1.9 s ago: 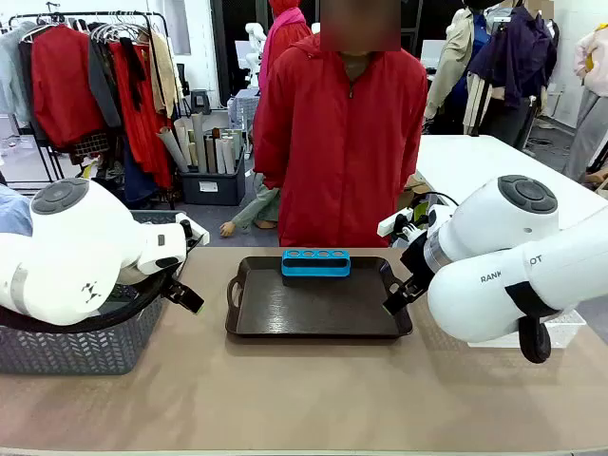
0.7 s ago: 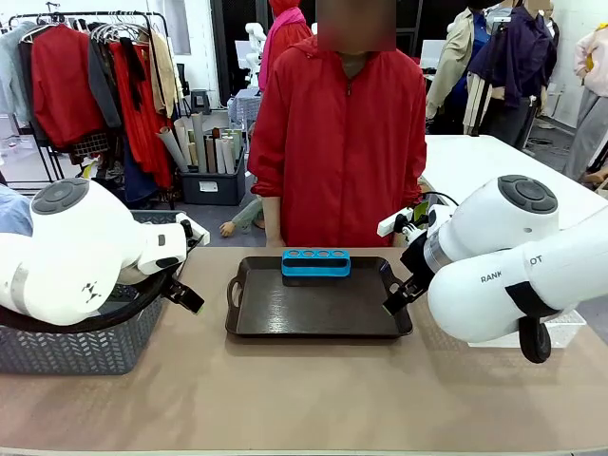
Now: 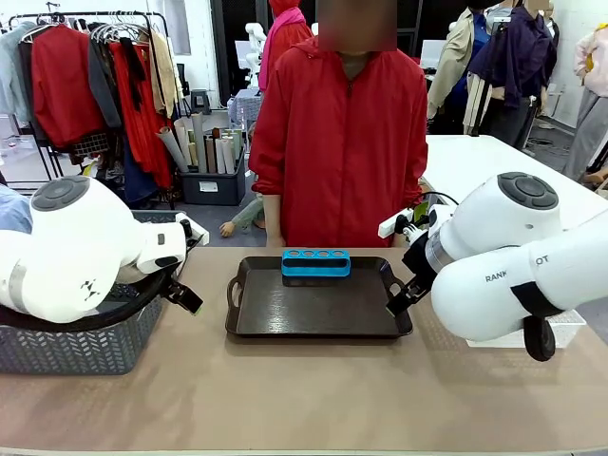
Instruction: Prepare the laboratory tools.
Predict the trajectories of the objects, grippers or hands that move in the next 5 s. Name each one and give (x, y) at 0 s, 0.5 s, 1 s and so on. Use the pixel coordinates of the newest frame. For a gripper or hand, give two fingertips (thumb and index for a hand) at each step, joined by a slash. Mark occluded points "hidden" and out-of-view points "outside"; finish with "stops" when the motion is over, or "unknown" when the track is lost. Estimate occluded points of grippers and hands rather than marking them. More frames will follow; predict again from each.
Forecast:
hand on the left: (281, 263)/(275, 274) (280, 263)/(274, 274) (277, 263)/(271, 274) (274, 263)/(268, 274) (270, 263)/(265, 274) stops
robot's left gripper: (197, 312)/(167, 292) (202, 309)/(176, 289) (192, 278)/(170, 257) (193, 279)/(170, 259) (195, 282)/(174, 261) (186, 249)/(175, 232) (155, 196)/(145, 181) (155, 179)/(141, 163) (157, 187)/(147, 170) (164, 164)/(159, 149) (163, 156)/(161, 143)
robot's right gripper: (423, 290)/(394, 313) (438, 287)/(410, 317) (446, 300)/(415, 332) (445, 297)/(414, 329) (422, 288)/(390, 313) (409, 244)/(375, 263) (435, 184)/(402, 199) (451, 157)/(419, 168) (438, 161)/(409, 173) (424, 130)/(405, 139) (451, 103)/(433, 116)

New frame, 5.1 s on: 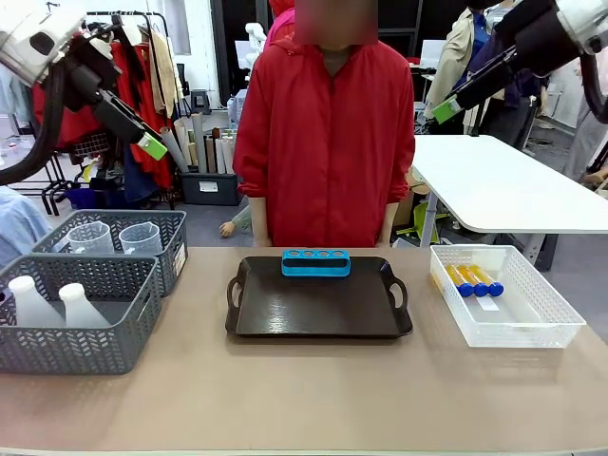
blue-capped tube of yellow liquid: (485, 280) (485, 280) (485, 280) (485, 280) (476, 268) (428, 206) (381, 143) (333, 74) (328, 2) hidden hidden
hand on the right: (375, 267)/(380, 276) (378, 264)/(383, 275) (412, 247)/(421, 254) (467, 246)/(484, 249) (476, 265)/(496, 271) (427, 199)/(444, 198) (379, 133)/(392, 123) (333, 69)/(340, 43) outside outside outside
robot's left gripper: (162, 155)/(160, 142) (155, 152)/(152, 140) (155, 153)/(152, 140) (155, 152)/(151, 139) (147, 159)/(144, 146) (112, 185)/(97, 168) (95, 212)/(72, 196) (91, 221)/(67, 203) (80, 278)/(48, 261) (69, 295)/(31, 281) (73, 295)/(34, 281)
robot's right gripper: (454, 101)/(436, 115) (468, 101)/(450, 115) stops

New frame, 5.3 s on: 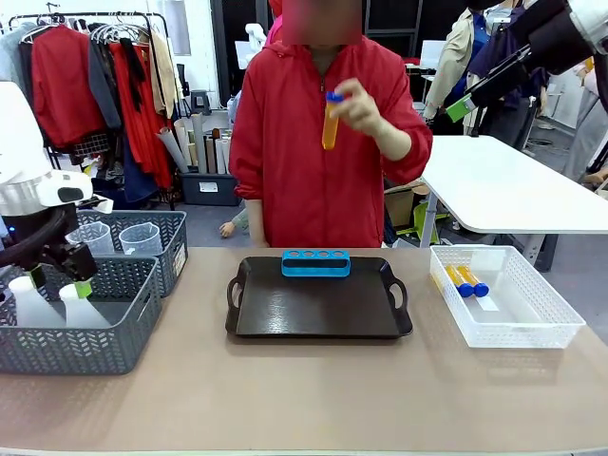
blue-capped tube of yellow liquid: (332, 121) (336, 184) (340, 247) (339, 253) stops
translucent white conical flask: (84, 314) (84, 314) (84, 314) (84, 314) (85, 309) (86, 235) (87, 161) (90, 156) (136, 145) (217, 152) (267, 176)
hand on the left: (265, 265)/(259, 276) (260, 265)/(254, 276) (255, 265)/(249, 276) (253, 265)/(247, 276) (254, 266)/(248, 276) (261, 264)/(255, 275) (268, 262)/(262, 273) stops
hand on the right: (332, 113)/(336, 91) (337, 171)/(340, 168) (342, 229)/(344, 245) (334, 233)/(353, 248) (363, 229)/(374, 237) (372, 244)/(381, 253) (382, 259)/(388, 269) (404, 210)/(408, 235) (447, 237)/(455, 256) (474, 275)/(486, 286) (474, 265)/(489, 275)
robot's left gripper: (82, 296)/(43, 285) (93, 300)/(53, 293) (91, 306)/(52, 301) (82, 306)/(63, 303) (82, 299)/(64, 296) (70, 222)/(51, 217) (80, 139)/(63, 133) (80, 131)/(63, 125) (115, 124)/(100, 116) (208, 123)/(196, 115) (291, 172)/(283, 162)

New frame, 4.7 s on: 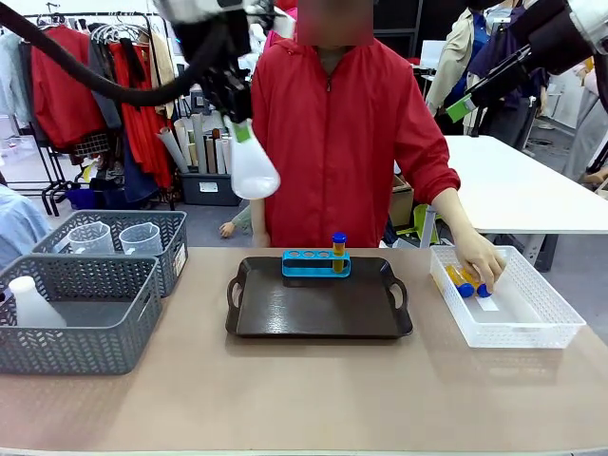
blue-capped tube of yellow liquid: (474, 281) (473, 261) (472, 241) (462, 210) (406, 147) (352, 90) (324, 30) hidden hidden hidden hidden
translucent white conical flask: (251, 161) (279, 186) (306, 212) (321, 228) (334, 257) (349, 284) (350, 292) (344, 293) stops
hand on the right: (476, 278)/(490, 291) (472, 255)/(488, 264) (469, 232)/(487, 237) (459, 196)/(477, 200) (404, 134)/(414, 130) (348, 77)/(350, 62) (325, 13)/(319, 9) outside outside outside outside
robot's left gripper: (243, 139)/(233, 130) (310, 193)/(303, 182) (319, 211)/(313, 199) (318, 209)/(313, 198) (335, 245)/(331, 234) (349, 269)/(346, 259) (349, 277)/(347, 267) (351, 273)/(347, 257) (352, 271)/(346, 248) (348, 250)/(340, 227) (307, 224)/(292, 201)

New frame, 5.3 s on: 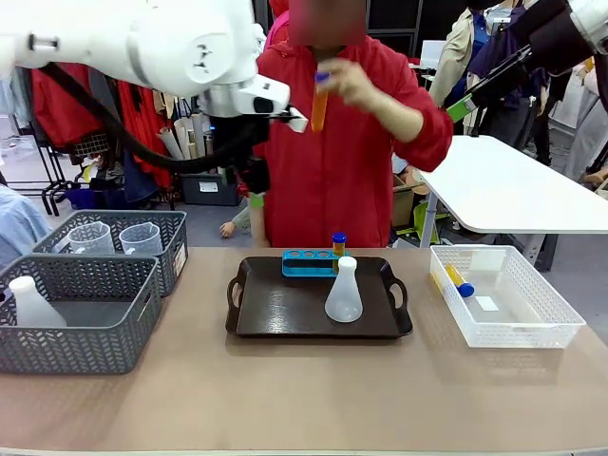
blue-capped tube of yellow liquid: (320, 102) (322, 178) (324, 240) (324, 246) (324, 253) stops
hand on the right: (318, 87)/(319, 67) (321, 163)/(320, 156) (326, 223)/(324, 226) (335, 219)/(340, 223) (344, 214)/(356, 219) (354, 230)/(364, 237) (364, 246)/(373, 254) (374, 250)/(382, 260) (399, 226)/(411, 236) (458, 277)/(475, 287) (464, 267)/(482, 271)
robot's left gripper: (265, 208)/(244, 185) (193, 200)/(161, 183) (160, 199)/(123, 184) (158, 202)/(121, 187) (109, 227)/(67, 220) (96, 250)/(53, 250) (101, 251)/(60, 252) (99, 254)/(58, 255) (90, 256)/(58, 256) (81, 257)/(69, 257) (78, 252)/(71, 252)

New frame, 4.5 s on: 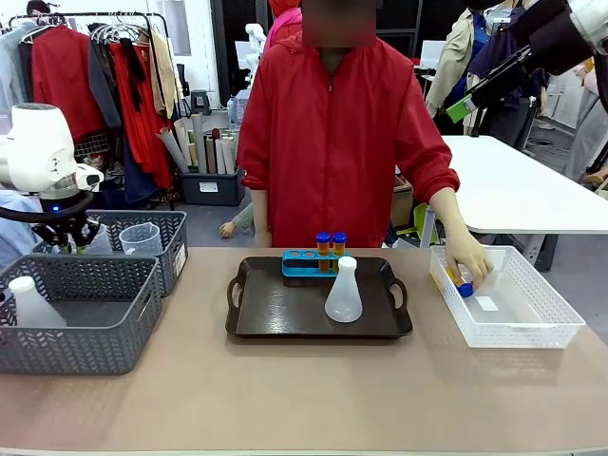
blue-capped tube of yellow liquid: (459, 280) (467, 272) (433, 203) (360, 102) (332, 38) hidden hidden hidden hidden (318, 33) (308, 112)
clear plastic measuring cup: (90, 247) (85, 241) (86, 211) (88, 168) (94, 150) (103, 141) (127, 119) (176, 93) (222, 95) (243, 105) (247, 112)
hand on the right: (458, 277)/(475, 287) (464, 267)/(482, 271) (427, 189)/(443, 191) (361, 87)/(365, 72) outside outside outside outside outside outside (307, 98)/(303, 81)
robot's left gripper: (81, 257)/(69, 257) (78, 252)/(71, 252) (79, 222)/(72, 222) (72, 168)/(65, 168) (76, 143)/(70, 142) (76, 146)/(70, 145) (93, 115)/(88, 114) (146, 86)/(143, 84) (191, 88)/(190, 86) (214, 104)/(213, 102) (216, 110)/(215, 108)

